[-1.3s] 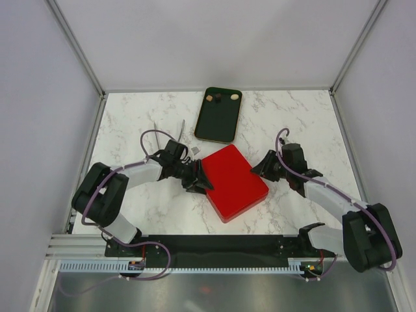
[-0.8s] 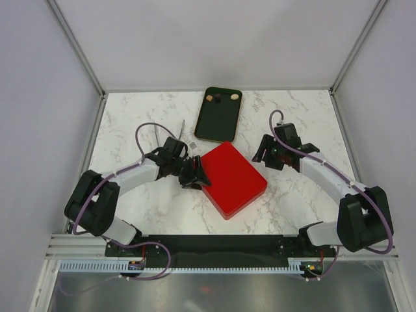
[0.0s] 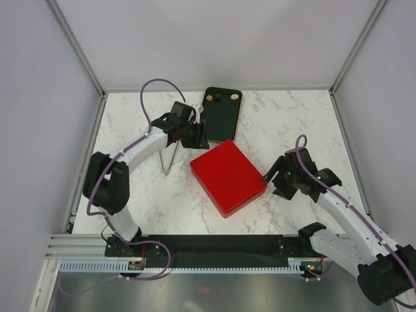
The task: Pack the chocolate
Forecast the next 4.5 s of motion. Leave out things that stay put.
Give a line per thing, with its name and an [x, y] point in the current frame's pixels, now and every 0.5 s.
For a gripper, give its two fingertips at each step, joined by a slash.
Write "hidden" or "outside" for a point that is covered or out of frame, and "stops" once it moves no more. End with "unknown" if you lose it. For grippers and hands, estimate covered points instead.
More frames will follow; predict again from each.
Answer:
robot's left gripper: [200, 147]/[209, 147] [205, 156]/[211, 156] [211, 161]/[216, 162] [214, 165]/[219, 166] [211, 167]/[215, 167] [203, 169]/[207, 168] [200, 171]/[205, 170] [183, 148]/[198, 150] [190, 166]/[201, 166] [187, 158]/[200, 160]
robot's right gripper: [261, 180]/[274, 191] [253, 188]/[264, 200] [256, 188]/[259, 194] [256, 188]/[258, 191] [260, 179]/[261, 179] [230, 189]/[230, 189] [229, 181]/[229, 181] [246, 150]/[262, 150] [260, 179]/[260, 179] [251, 159]/[269, 160]

